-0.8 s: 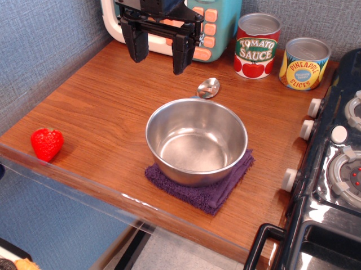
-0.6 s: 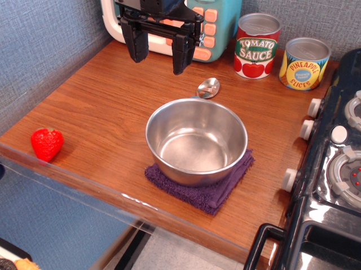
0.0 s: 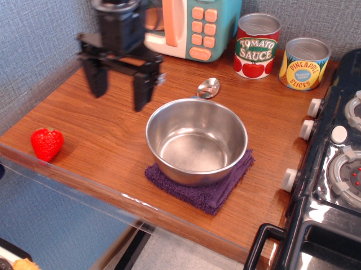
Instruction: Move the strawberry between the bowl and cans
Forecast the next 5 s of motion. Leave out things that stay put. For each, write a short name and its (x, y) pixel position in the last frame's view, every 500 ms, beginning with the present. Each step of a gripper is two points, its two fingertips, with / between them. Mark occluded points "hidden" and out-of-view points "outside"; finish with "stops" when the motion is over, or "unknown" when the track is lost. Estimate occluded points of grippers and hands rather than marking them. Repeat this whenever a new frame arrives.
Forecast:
red strawberry: (47, 144) (47, 144) (47, 144) (46, 144) (44, 145) (58, 139) (136, 105) (214, 72) (237, 91) (238, 102) (235, 102)
black robot gripper: (99, 96)/(139, 110) (35, 117)/(76, 133) (20, 138)/(61, 148) (18, 147)/(57, 154) (23, 148)/(60, 154) (43, 142)/(78, 147) (119, 109)/(154, 117) (196, 76)/(231, 86) (219, 93)/(253, 103) (219, 101)/(255, 110) (215, 97)/(254, 105)

